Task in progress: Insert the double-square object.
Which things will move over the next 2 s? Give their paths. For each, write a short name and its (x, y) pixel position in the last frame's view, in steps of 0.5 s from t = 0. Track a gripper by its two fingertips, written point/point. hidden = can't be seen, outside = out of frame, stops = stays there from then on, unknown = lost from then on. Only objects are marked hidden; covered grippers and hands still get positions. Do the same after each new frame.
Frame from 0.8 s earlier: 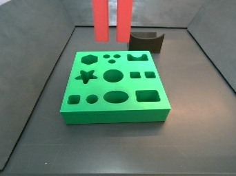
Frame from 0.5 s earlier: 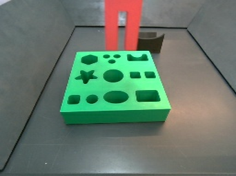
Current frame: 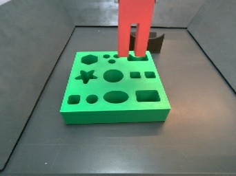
red two-pronged block: (135, 21) (142, 39) (149, 45) (149, 53) (149, 61)
robot gripper: (117, 2)/(155, 2) (125, 29)/(162, 30) (133, 36)/(169, 35) (134, 44)/(168, 44) (134, 52)/(166, 53)

